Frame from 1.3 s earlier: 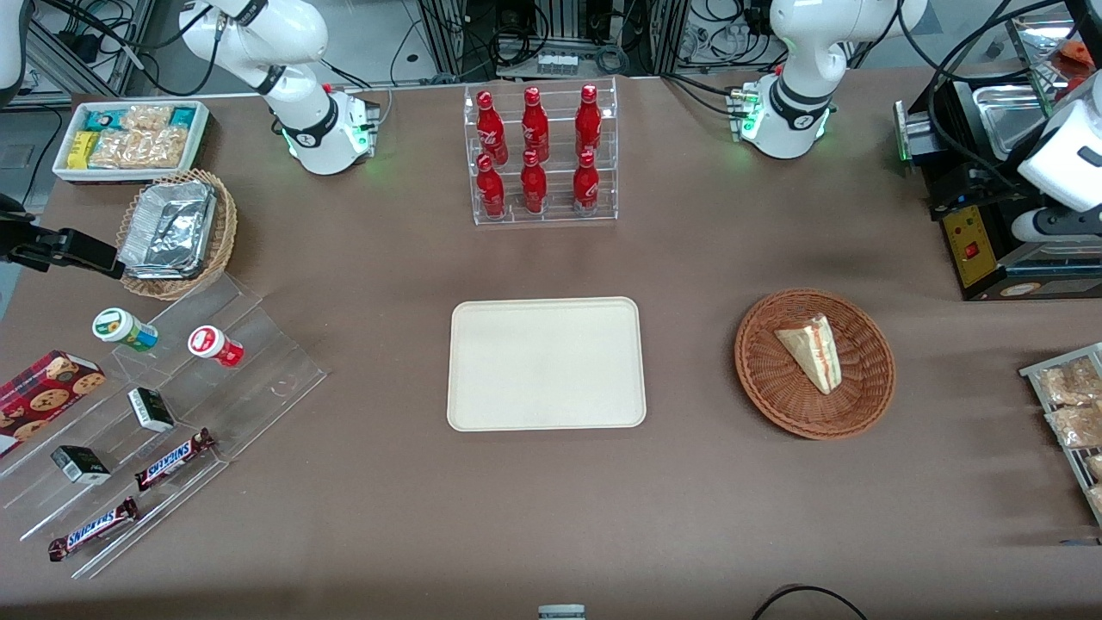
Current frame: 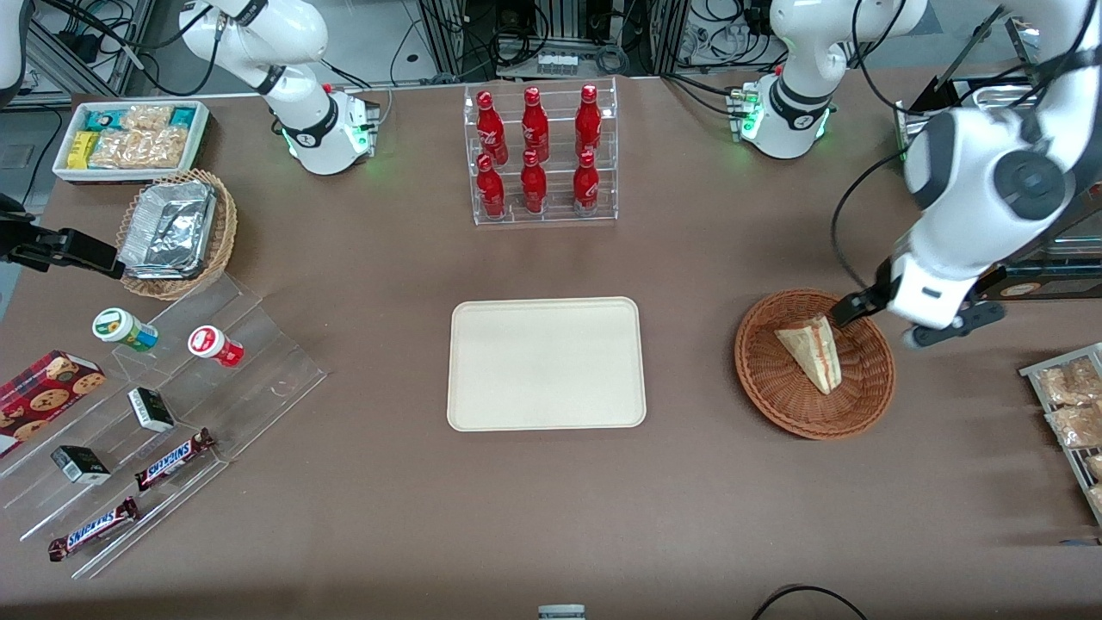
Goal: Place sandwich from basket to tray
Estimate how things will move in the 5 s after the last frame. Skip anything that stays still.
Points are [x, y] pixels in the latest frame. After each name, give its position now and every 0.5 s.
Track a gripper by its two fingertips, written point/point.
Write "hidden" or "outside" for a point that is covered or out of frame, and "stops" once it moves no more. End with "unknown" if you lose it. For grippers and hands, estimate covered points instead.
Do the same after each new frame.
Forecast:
wrapped triangular sandwich: [813, 351] [813, 351] [813, 351] [813, 351] [819, 352] [796, 353] [707, 354] [611, 357] [590, 358] stops
gripper: [844, 321]/[894, 302] [810, 345]/[855, 324] [797, 342]/[839, 322] [798, 339]/[828, 324] [810, 335]/[821, 330] [805, 328]/[813, 325] [706, 315]/[715, 315] [610, 325]/[618, 326] [589, 330]/[597, 331] [592, 334]/[600, 334] [592, 336]/[604, 337]

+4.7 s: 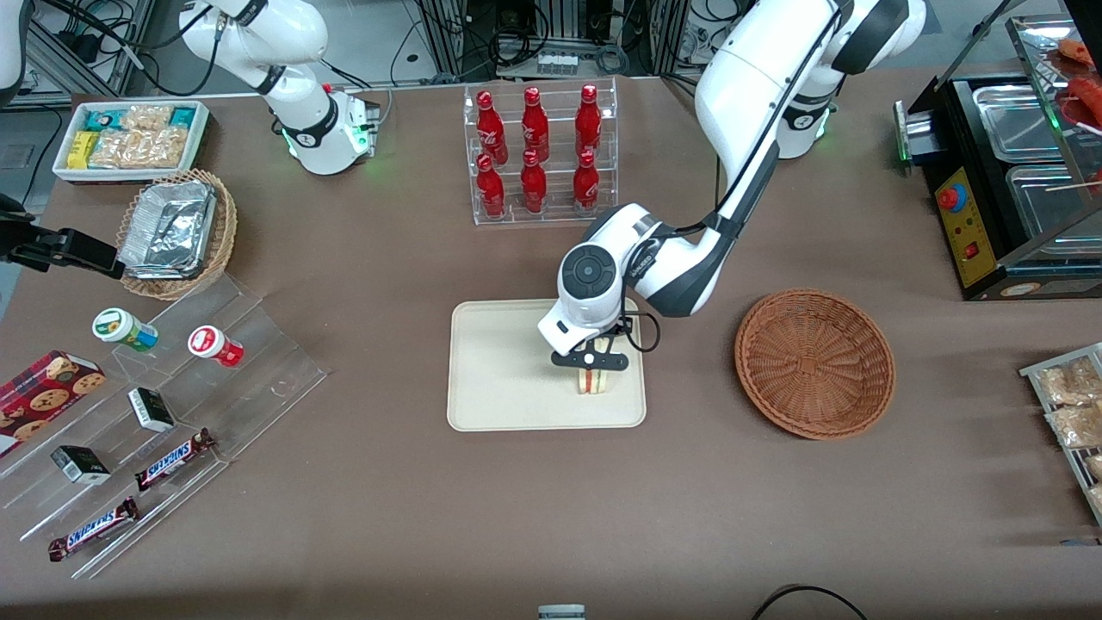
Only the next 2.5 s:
gripper: [593, 335]/[601, 335] [587, 336]/[609, 337] [573, 341]/[620, 342] [635, 363]/[686, 358] [745, 365]/[802, 361] [815, 314]/[880, 309]

